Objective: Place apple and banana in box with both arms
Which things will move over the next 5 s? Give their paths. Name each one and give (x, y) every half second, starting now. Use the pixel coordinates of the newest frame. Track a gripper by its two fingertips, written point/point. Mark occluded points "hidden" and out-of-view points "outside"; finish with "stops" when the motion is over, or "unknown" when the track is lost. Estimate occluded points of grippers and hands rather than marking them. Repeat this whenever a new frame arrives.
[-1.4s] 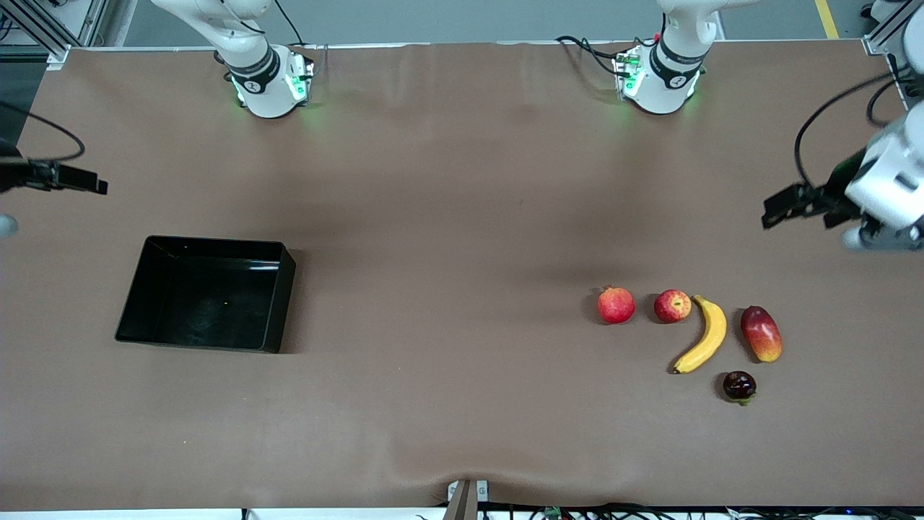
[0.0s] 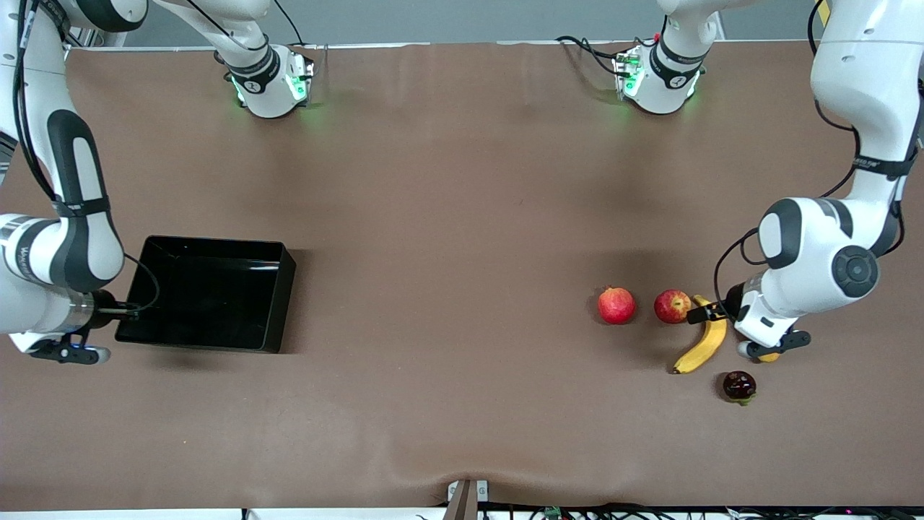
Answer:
black box: (206, 293) (206, 293) (206, 293) (208, 293) (212, 293) (261, 288) (355, 284) (432, 265) (492, 261) (511, 260) (511, 260)
red apple: (673, 306) (673, 306) (676, 307) (696, 302) (732, 288) (725, 276) (728, 268) (725, 256) (705, 248) (656, 244) (613, 243)
robot's left gripper: (690, 320)/(726, 311) (665, 316)/(701, 308) (661, 311)/(688, 306) (679, 319)/(707, 314) (717, 297)/(751, 291) (706, 283)/(742, 280) (708, 274)/(746, 272) (711, 263)/(750, 260) (688, 257)/(725, 249) (649, 251)/(683, 239) (569, 254)/(599, 242)
robot's right gripper: (121, 308)/(160, 314) (101, 306)/(140, 313) (126, 303)/(156, 308) (145, 303)/(146, 303) (147, 302)/(149, 303) (182, 301)/(184, 301) (283, 291)/(285, 291) (361, 274)/(363, 274) (426, 256)/(430, 256) (410, 256)/(442, 262) (375, 275)/(413, 285)

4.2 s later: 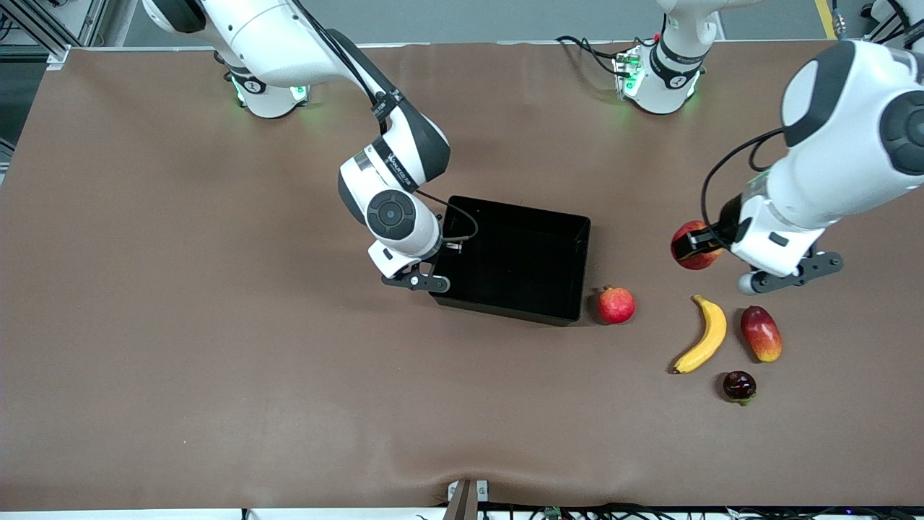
red apple: (696, 246) (634, 243) (601, 244) (569, 245) (550, 248) stops
robot's left gripper: (678, 255)/(714, 245) (620, 253)/(652, 240) (556, 251)/(586, 239) (543, 247)/(572, 238) (535, 256)/(562, 248) (534, 255)/(561, 247) (535, 266)/(573, 254) (623, 289)/(667, 276) (686, 324)/(723, 326) (699, 335)/(732, 346) (694, 336)/(720, 346)
robot's right gripper: (430, 249)/(445, 251) (397, 262)/(436, 269) (352, 283)/(391, 293) (283, 301)/(321, 306) (225, 307)/(262, 311) (184, 307)/(217, 306) (203, 280)/(236, 278) (188, 232)/(224, 227) (154, 209)/(195, 200) (79, 173)/(131, 164) (65, 168)/(120, 158)

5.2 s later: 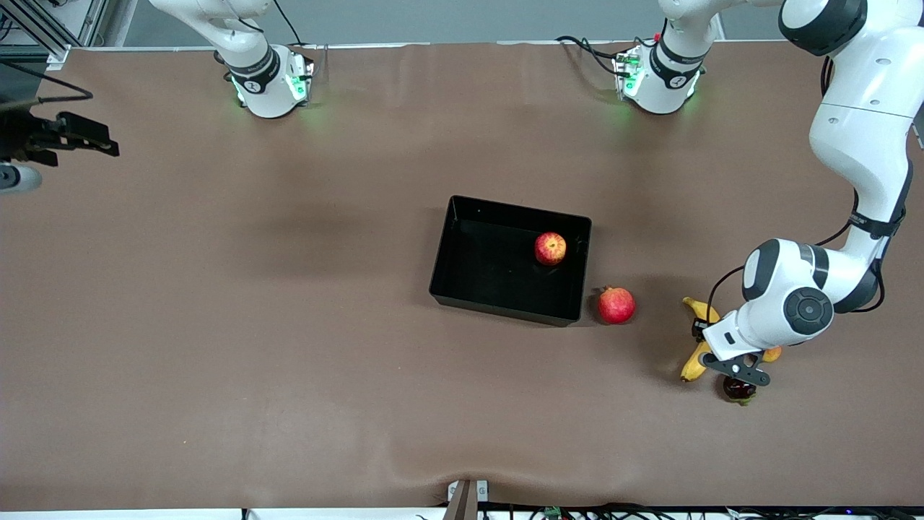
yellow banana: (705, 338) (701, 329) (621, 304) (531, 271) (505, 263) (485, 260) (480, 265) stops
robot's left gripper: (699, 338)/(715, 344) (696, 328)/(712, 333) (617, 302)/(634, 302) (527, 269)/(543, 265) (495, 253)/(510, 249) (486, 257)/(501, 253) (478, 263)/(494, 260) (505, 298)/(544, 286) (654, 312)/(701, 291) (746, 264)/(805, 249) (795, 200)/(858, 192)
robot's right gripper: (60, 160)/(116, 150) (46, 144)/(104, 135) (35, 157)/(95, 150) (30, 170)/(91, 171) (35, 187)/(94, 191) (40, 191)/(98, 194) (49, 191)/(106, 192) (68, 183)/(125, 182) (65, 181)/(122, 181) stops

